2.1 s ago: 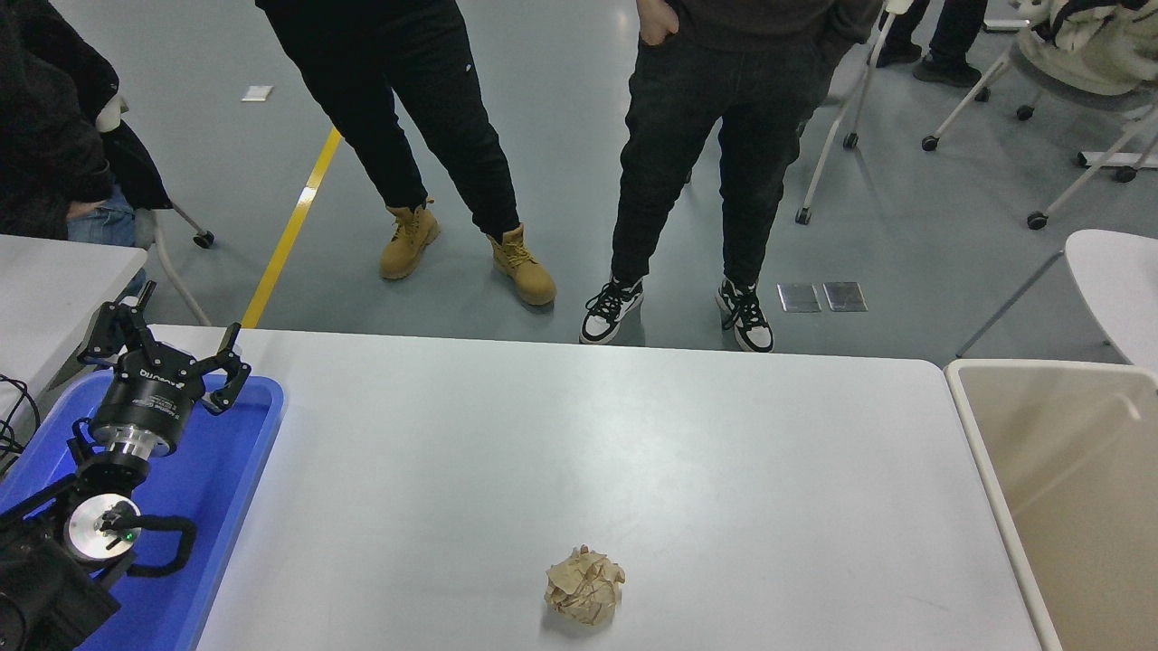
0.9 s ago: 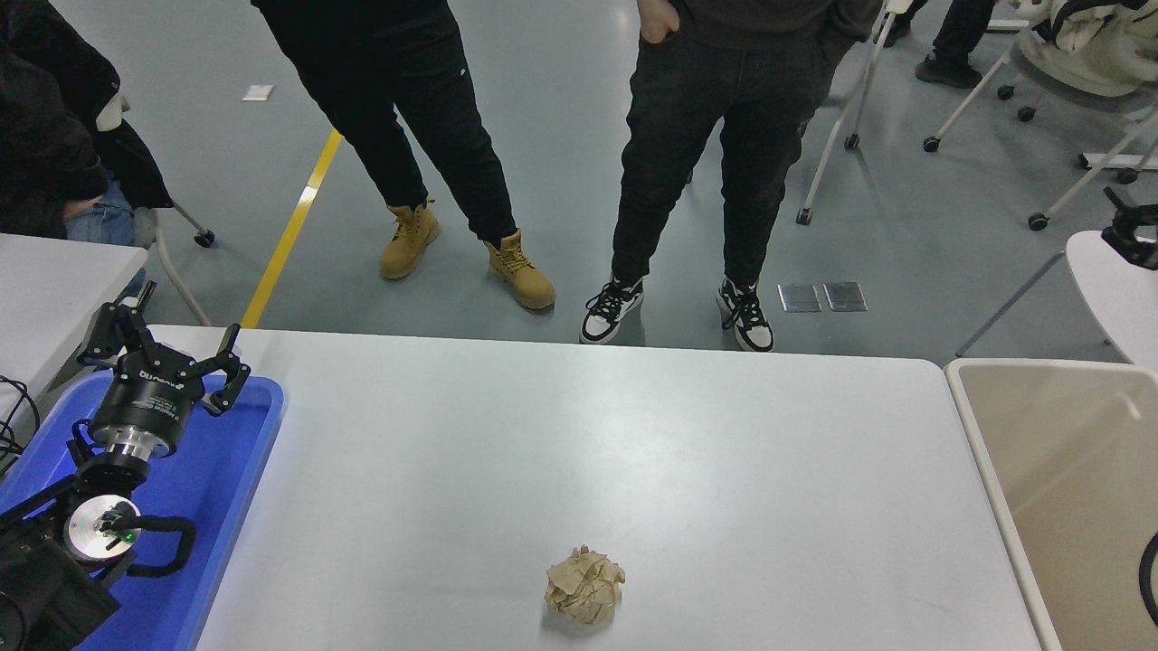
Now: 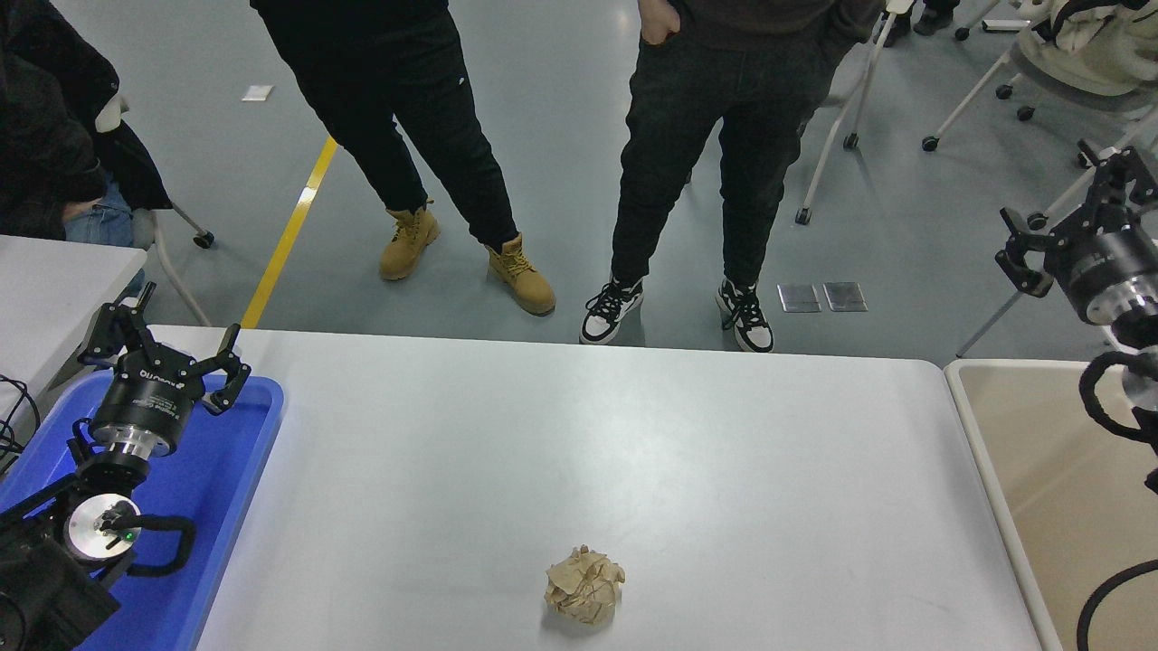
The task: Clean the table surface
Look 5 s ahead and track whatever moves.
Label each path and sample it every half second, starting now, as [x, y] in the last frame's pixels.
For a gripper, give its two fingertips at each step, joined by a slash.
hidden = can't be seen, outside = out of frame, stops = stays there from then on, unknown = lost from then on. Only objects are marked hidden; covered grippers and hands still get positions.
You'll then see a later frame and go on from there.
crumpled brown paper ball: [584, 586] [584, 586] [584, 586] [584, 586] [585, 586] [586, 586] [586, 587] [585, 588] [587, 600] [608, 635] [608, 636]
right gripper: [1004, 210]/[1084, 143] [974, 315]/[1043, 259] [975, 320]/[1045, 262] [1017, 288]/[1078, 223] [984, 280]/[997, 213] [823, 244]/[789, 200] [645, 295]/[636, 275] [579, 373]/[579, 355] [561, 421]/[561, 408] [541, 492]/[539, 481] [554, 580]/[551, 568]

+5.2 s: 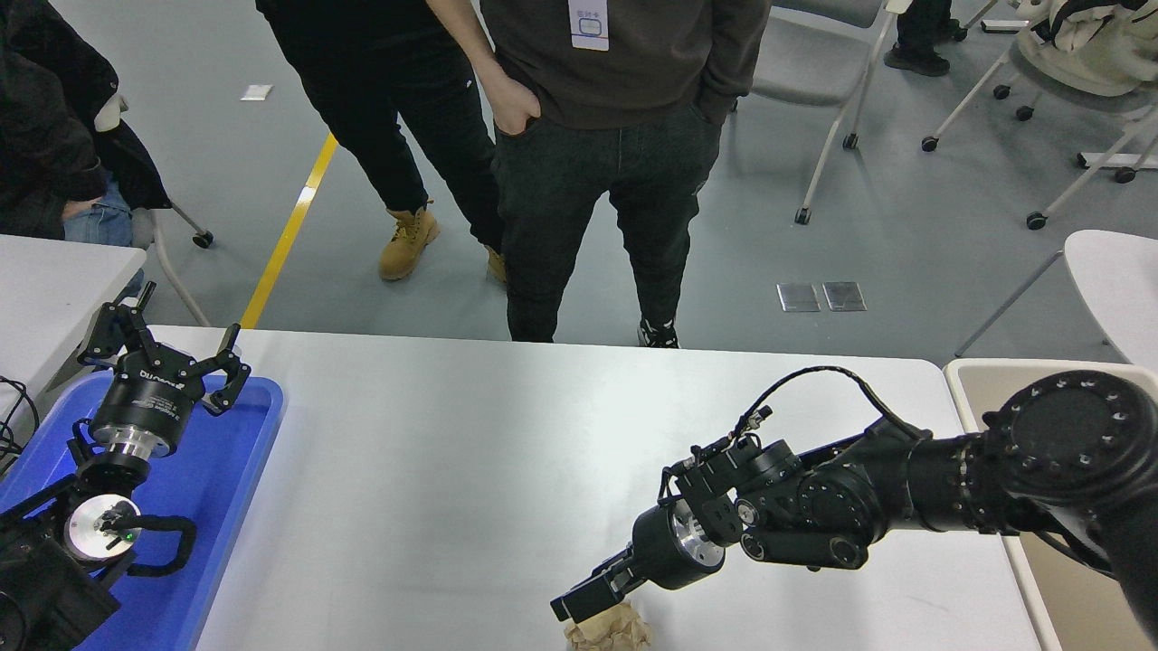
crumpled brown paper ball: [608, 637] [608, 640] [608, 640] [608, 640] [608, 640] [606, 640] [605, 641] [603, 640] [601, 637] [607, 616] [615, 551]
right gripper: [559, 617]/[555, 604] [554, 649]/[550, 638] [555, 649]/[550, 642] [564, 648]/[558, 637] [578, 643]/[573, 629] [589, 645]/[582, 629] [594, 649]/[587, 636] [603, 646]/[596, 635] [616, 638]/[610, 627] [625, 615]/[619, 604] [633, 546]/[628, 535]

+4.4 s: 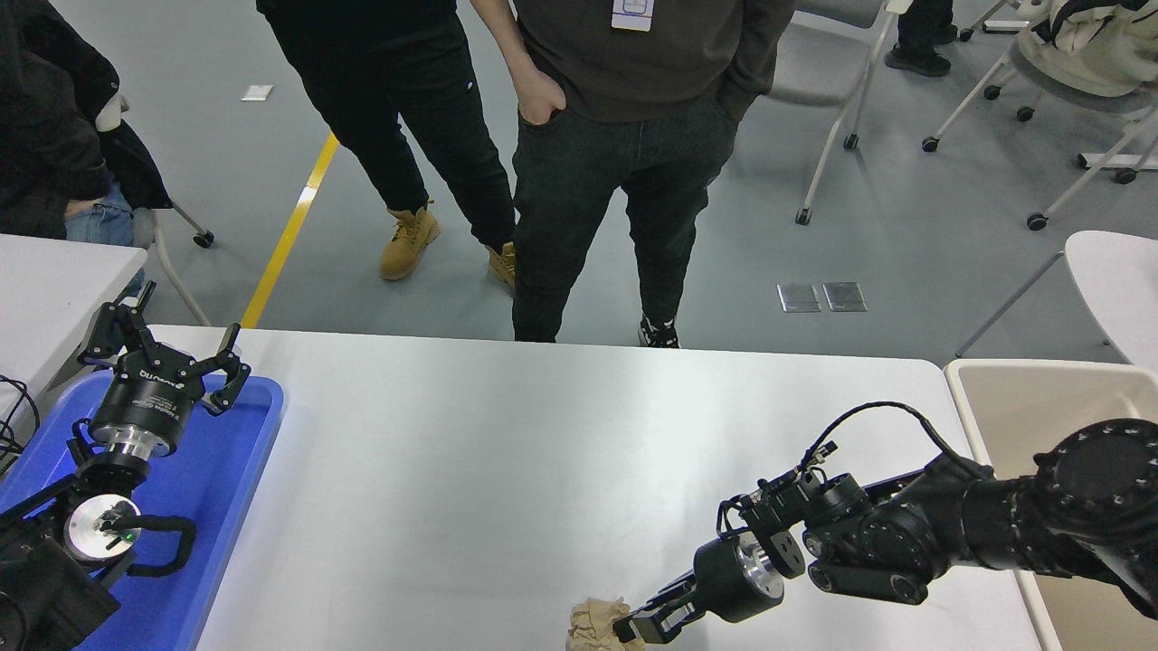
crumpled brown paper ball: [604, 635] [613, 570] [626, 519] [650, 476] [667, 421] [738, 315] [894, 267] [1047, 329] hidden hidden hidden
right gripper: [622, 635]/[617, 624] [631, 567]/[625, 556] [644, 514]/[638, 503] [670, 467]/[664, 456] [689, 412]/[683, 402] [758, 316]/[756, 305] [911, 273]/[912, 264] [1059, 339]/[1062, 330] outside outside outside

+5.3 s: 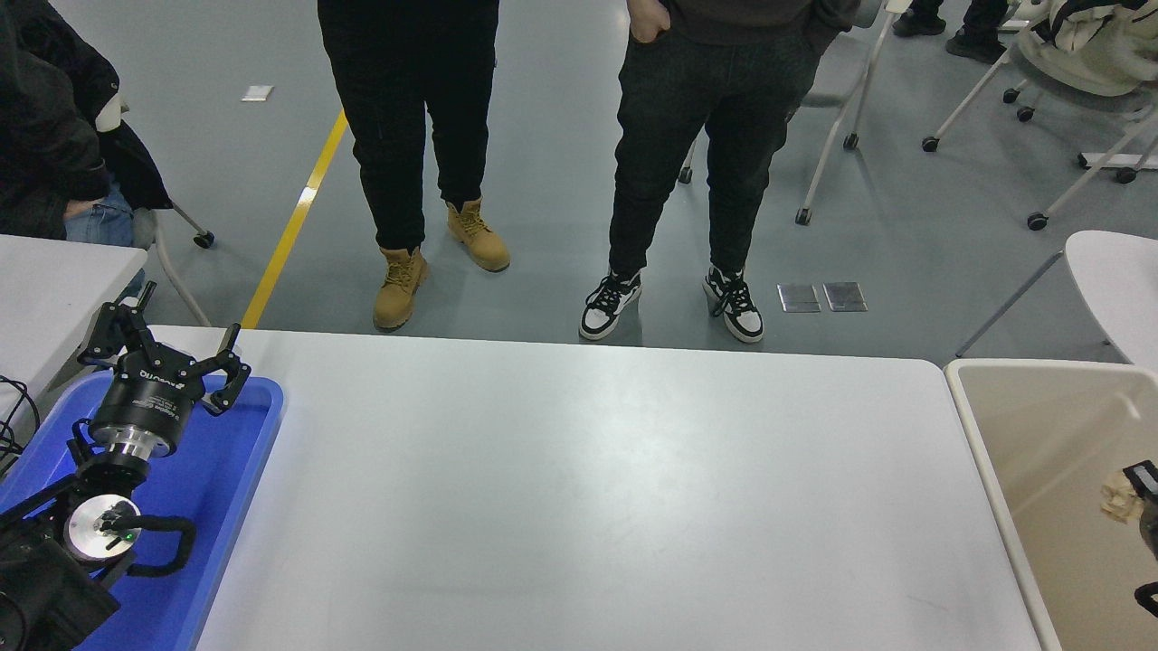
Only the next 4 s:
crumpled brown paper ball: [1129, 495] [1113, 513] [1037, 568] hidden hidden hidden hidden hidden hidden
right gripper: [1127, 472]/[1144, 465] [1106, 492]/[1124, 484] [1100, 488]/[1120, 481] [1098, 401]/[1118, 394] [1135, 274]/[1156, 261] [1124, 227]/[1154, 171] [1053, 191]/[1120, 112] [988, 236]/[1059, 171] [960, 304]/[1036, 253]

